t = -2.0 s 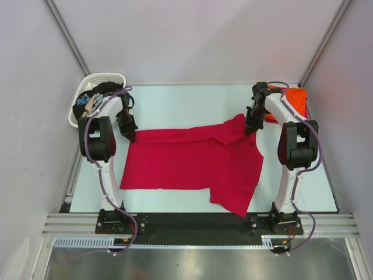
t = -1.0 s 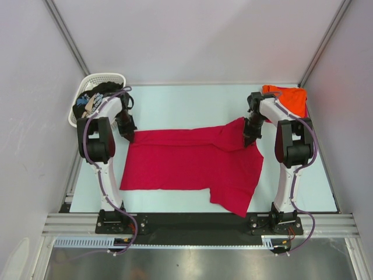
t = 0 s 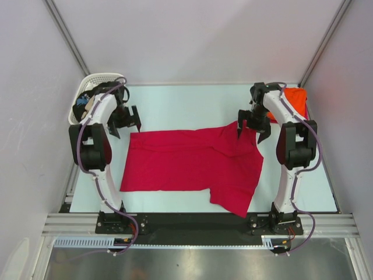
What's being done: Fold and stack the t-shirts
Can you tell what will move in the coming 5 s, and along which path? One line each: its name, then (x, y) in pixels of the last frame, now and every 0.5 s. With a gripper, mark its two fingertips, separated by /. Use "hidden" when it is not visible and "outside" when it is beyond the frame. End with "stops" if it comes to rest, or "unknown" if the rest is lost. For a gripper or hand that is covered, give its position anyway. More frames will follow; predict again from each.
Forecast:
robot's left gripper: (120, 138)/(138, 132) (135, 133)/(135, 133) (146, 143)/(146, 143) (143, 145)/(143, 145) (140, 147)/(140, 147) (140, 146)/(140, 146) (125, 133)/(144, 127) (129, 164)/(146, 156) (127, 169)/(143, 160) (128, 137)/(142, 129) (136, 129)/(136, 129)
robot's right gripper: (239, 139)/(258, 143) (236, 137)/(254, 140) (234, 142)/(251, 145) (249, 149)/(249, 149) (251, 150)/(251, 150) (253, 149)/(253, 149) (259, 136)/(267, 140) (259, 169)/(265, 173) (258, 168)/(264, 172) (258, 141)/(264, 145) (254, 131)/(257, 132)

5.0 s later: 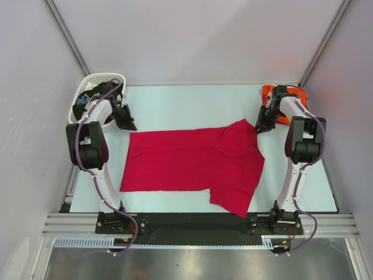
robot's left gripper: (136, 129)/(136, 129) (149, 125)/(149, 125) (151, 137)/(151, 137) (152, 137)/(152, 137) (155, 124)/(155, 124) (152, 127)/(152, 127) (138, 128)/(155, 124) (126, 138)/(144, 135) (130, 145)/(140, 145) (137, 147)/(137, 147) (133, 147)/(133, 147)
robot's right gripper: (254, 131)/(257, 132) (238, 131)/(238, 131) (237, 137)/(237, 137) (236, 136)/(236, 136) (234, 127)/(234, 127) (235, 126)/(235, 126) (239, 126)/(240, 126) (241, 131)/(256, 132) (240, 139)/(255, 140) (240, 139)/(254, 140) (238, 140)/(252, 142)

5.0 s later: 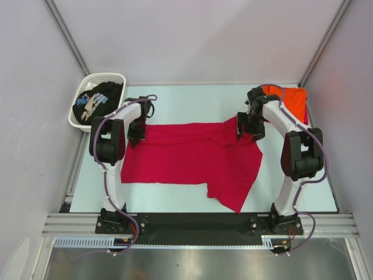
robot's left gripper: (133, 147)/(133, 147) (127, 146)/(134, 148) (120, 144)/(137, 148) (119, 141)/(136, 145) (120, 141)/(138, 144) (121, 136)/(139, 139) (122, 137)/(141, 139) (123, 140)/(141, 143) stops
robot's right gripper: (238, 140)/(252, 141) (239, 143)/(252, 145) (241, 141)/(251, 143) (244, 140)/(244, 140) (246, 136)/(248, 136) (235, 131)/(253, 132) (238, 140)/(249, 151) (233, 129)/(238, 142) (221, 133)/(225, 144) (220, 135)/(227, 146) (221, 137)/(228, 147)

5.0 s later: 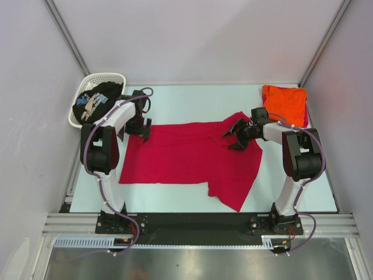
robot's left gripper: (124, 141)/(142, 143) (124, 141)/(142, 143) (124, 141)/(143, 144) (126, 142)/(144, 145) (126, 142)/(144, 145) (126, 142)/(145, 145) (141, 133)/(141, 133) (143, 133)/(143, 133) (136, 134)/(136, 134) (121, 133)/(140, 130) (130, 180)/(146, 170)
robot's right gripper: (221, 137)/(228, 147) (223, 143)/(223, 143) (224, 142)/(224, 142) (225, 144)/(225, 144) (225, 151)/(225, 151) (221, 141)/(236, 151) (234, 134)/(234, 134) (236, 131)/(236, 131) (241, 133)/(241, 133) (248, 122)/(263, 128) (249, 166)/(263, 179)

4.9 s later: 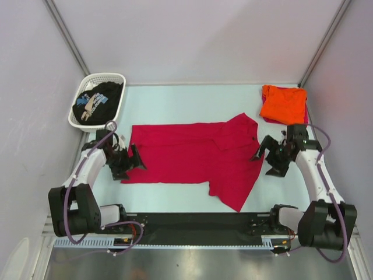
robot's left gripper: (130, 178)/(146, 169) (127, 186)/(143, 175) (121, 189)/(139, 178) (122, 183)/(139, 172) (121, 174)/(138, 164) (118, 172)/(136, 164) (121, 175)/(139, 166) (120, 174)/(137, 164) (121, 174)/(137, 165) (120, 179)/(137, 169) (133, 185)/(135, 183)
robot's right gripper: (250, 160)/(266, 172) (245, 177)/(253, 192) (244, 184)/(251, 199) (242, 186)/(251, 201) (236, 184)/(246, 195) (216, 175)/(229, 180) (214, 194)/(229, 192) (219, 207)/(231, 199) (228, 201)/(230, 199) (227, 199)/(227, 199) (226, 195)/(226, 195)

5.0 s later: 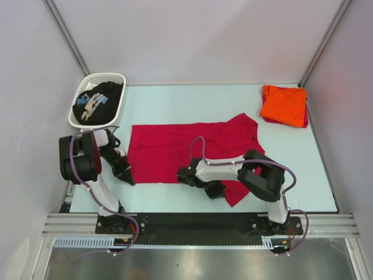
crimson t-shirt: (198, 156) (198, 156) (197, 153) (197, 150) (197, 147) (198, 143) stops
robot's left gripper: (134, 185)/(135, 184) (134, 183)/(134, 183) (131, 180)/(131, 180) (126, 161)/(126, 161) (128, 163)/(128, 163) (128, 148)/(128, 148) (136, 142)/(136, 142) (126, 145)/(143, 140) (124, 139)/(142, 133) (125, 148)/(142, 142) (125, 151)/(143, 146)
robot's right gripper: (225, 195)/(225, 195) (224, 192)/(224, 192) (226, 187)/(226, 187) (231, 174)/(231, 174) (242, 157)/(242, 157) (246, 143)/(246, 143) (247, 135)/(247, 135) (240, 133)/(252, 124) (247, 125)/(264, 119) (235, 136)/(250, 131) (220, 142)/(231, 136)

